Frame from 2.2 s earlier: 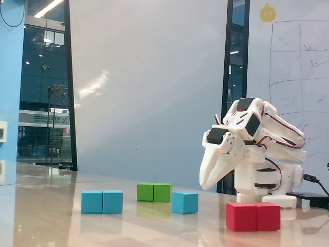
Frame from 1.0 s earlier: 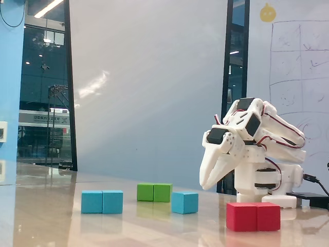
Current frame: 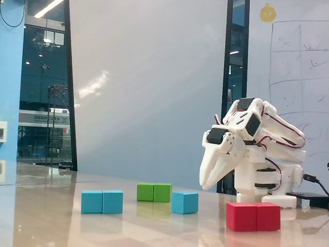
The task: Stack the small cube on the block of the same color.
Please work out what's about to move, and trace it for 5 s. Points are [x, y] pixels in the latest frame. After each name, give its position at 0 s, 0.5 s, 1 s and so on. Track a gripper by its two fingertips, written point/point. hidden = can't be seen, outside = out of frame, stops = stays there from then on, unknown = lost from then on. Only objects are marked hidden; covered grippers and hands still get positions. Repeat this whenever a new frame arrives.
gripper: [204, 188]/[204, 188] [204, 188]/[204, 188] [204, 188]/[204, 188] [205, 181]/[205, 181] [185, 130]/[185, 130] [183, 163]/[183, 163] [188, 181]/[188, 181] [192, 186]/[172, 186] [191, 190]/[171, 188] [195, 197]/[175, 196] [194, 202]/[173, 203]

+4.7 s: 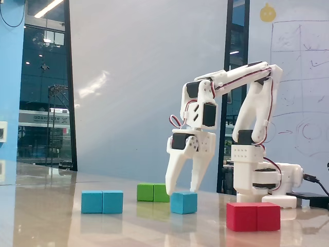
small blue cube: [184, 203] [184, 203] [184, 203] [180, 194] [161, 155] [130, 159] [118, 170] [112, 179] [110, 181] stops
gripper: [191, 197]/[170, 196] [194, 203]/[174, 204] [191, 203]/[178, 203] [189, 198]/[176, 198] [166, 152]/[153, 147] [136, 161]/[120, 157] [122, 176]/[106, 174] [118, 181]/[102, 180] [117, 183]/[101, 181] [118, 185]/[90, 182] [117, 183]/[82, 180]

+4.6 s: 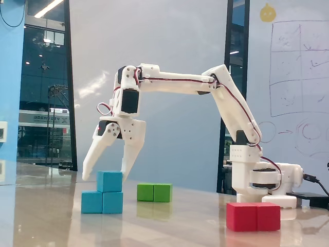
gripper: [118, 184]/[86, 181] [115, 182]/[81, 179] [112, 178]/[80, 174] [137, 151]/[133, 150] [186, 151]/[185, 150] [204, 188]/[203, 187] [203, 187]/[202, 186] [205, 190]/[204, 188] stops

